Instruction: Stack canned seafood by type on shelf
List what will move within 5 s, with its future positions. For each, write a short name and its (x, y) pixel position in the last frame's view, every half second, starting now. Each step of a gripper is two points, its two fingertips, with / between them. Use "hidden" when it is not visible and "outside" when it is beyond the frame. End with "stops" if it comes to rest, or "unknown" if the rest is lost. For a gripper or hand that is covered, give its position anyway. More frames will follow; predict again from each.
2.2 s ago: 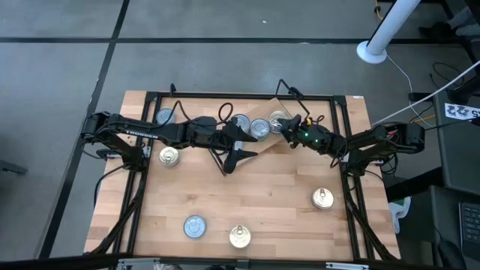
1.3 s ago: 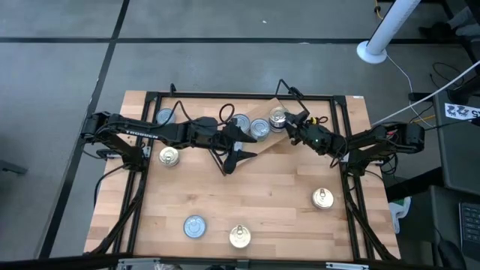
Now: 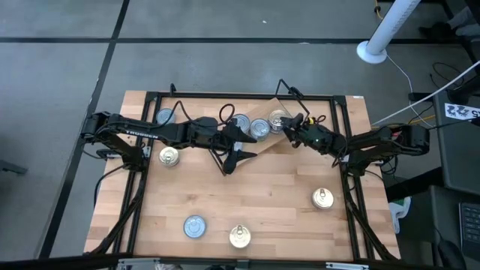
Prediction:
robot's left gripper: (257, 143)/(257, 155) (257, 144)/(257, 157) (257, 149)/(256, 162) (257, 149)/(256, 162) (257, 149)/(256, 162) (257, 149)/(256, 162) (257, 155)/(255, 169) (251, 176)/(248, 189) (239, 198)/(239, 209) (228, 211)/(232, 219) (231, 220)/(236, 229)
robot's right gripper: (281, 118)/(282, 126) (272, 119)/(277, 126) (271, 121)/(278, 127) (271, 120)/(278, 127) (271, 123)/(279, 129) (272, 125)/(280, 131) (280, 126)/(290, 130) (282, 140)/(290, 135) (280, 166)/(284, 155) (283, 176)/(282, 162) (278, 174)/(278, 160)

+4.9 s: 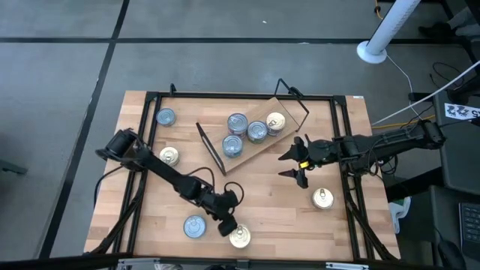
gold-lid can with blue label: (240, 236) (240, 236) (240, 236) (244, 229) (250, 219) (253, 212) (254, 208) (253, 205) (250, 202) stops
robot's left gripper: (232, 220)/(236, 229) (230, 221)/(235, 229) (230, 223)/(234, 231) (233, 222)/(236, 227) (243, 211)/(243, 212) (248, 200)/(248, 200) (248, 198)/(248, 198) (248, 199)/(248, 199) (243, 200)/(243, 200) (244, 199)/(244, 199) (246, 197)/(246, 197)
robot's right gripper: (279, 174)/(279, 160) (277, 173)/(277, 159) (278, 173)/(277, 159) (277, 173)/(277, 159) (277, 173)/(277, 159) (277, 175)/(276, 160) (277, 193)/(271, 179) (274, 195)/(268, 183) (277, 194)/(270, 182) (272, 197)/(265, 186) (266, 199)/(258, 187)

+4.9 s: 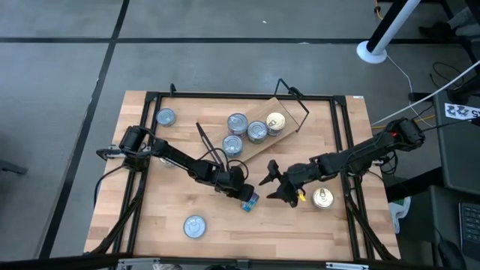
robot's left gripper: (245, 197)/(245, 197) (246, 197)/(246, 197) (244, 197)/(244, 197) (241, 199)/(241, 199) (238, 202)/(238, 202) (239, 201)/(239, 201) (244, 199)/(244, 199) (247, 197)/(247, 197) stops
robot's right gripper: (267, 197)/(260, 186) (258, 204)/(250, 193) (255, 203)/(248, 192) (255, 203)/(248, 191) (255, 202)/(248, 191) (256, 202)/(248, 191) (255, 202)/(248, 191) (255, 203)/(247, 191) (255, 203)/(248, 191) (259, 203)/(251, 191) (259, 205)/(251, 193)

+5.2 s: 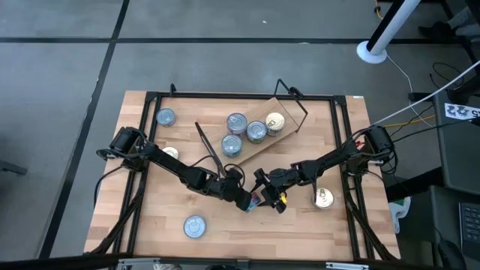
gold-lid can with blue label: (252, 201) (253, 202) (259, 189) (266, 158) (273, 128) (275, 118) stops
robot's left gripper: (249, 196)/(249, 196) (249, 196)/(249, 196) (246, 186)/(246, 186) (246, 175)/(246, 175) (251, 175)/(251, 175) stops
robot's right gripper: (257, 206)/(249, 193) (256, 203)/(251, 195) (263, 193)/(258, 184) (272, 162)/(271, 152) (279, 131)/(280, 122) (281, 119)/(282, 110) stops

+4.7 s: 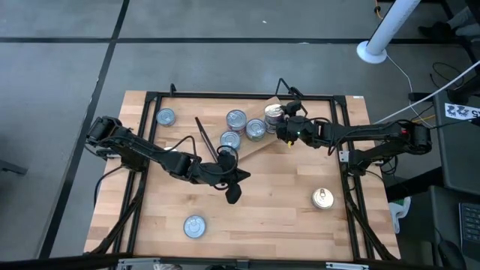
robot's left gripper: (250, 175)/(250, 175) (250, 175)/(250, 175) (250, 175)/(250, 175) (250, 175)/(250, 175) (250, 175)/(250, 175) (250, 175)/(250, 175) (245, 181)/(245, 181) (224, 207)/(224, 207) (203, 206)/(205, 212) (196, 211)/(197, 218) (196, 210)/(197, 217)
robot's right gripper: (280, 118)/(281, 106) (283, 120)/(282, 108) (283, 120)/(282, 108) (285, 122)/(282, 109) (286, 119)/(285, 106) (287, 119)/(285, 106) (287, 126)/(284, 115) (277, 158)/(274, 144) (275, 188)/(267, 174) (271, 188)/(264, 174) (271, 188)/(264, 174)

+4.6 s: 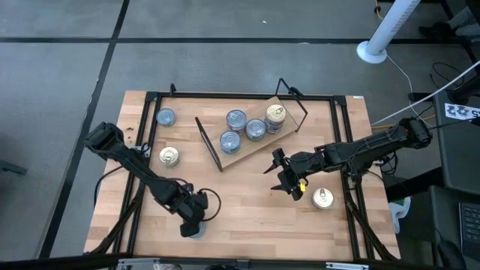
silver-lid seafood can: (195, 227) (196, 228) (196, 229) (200, 228) (215, 216) (229, 204) (240, 199) (243, 199) (242, 203) (243, 200) (243, 187)
robot's left gripper: (196, 210)/(197, 218) (196, 210)/(197, 218) (198, 215)/(198, 222) (198, 219)/(198, 219) (212, 211)/(212, 211) (224, 194)/(224, 194) (235, 191)/(235, 191) (238, 191)/(238, 191) (237, 195)/(237, 195) (237, 194)/(237, 194) (238, 181)/(238, 181)
robot's right gripper: (271, 188)/(264, 174) (271, 188)/(264, 174) (269, 191)/(261, 178) (268, 192)/(261, 178) (265, 191)/(258, 178) (265, 191)/(256, 179) (262, 190)/(253, 181) (262, 190)/(253, 181) (261, 186)/(252, 177) stops

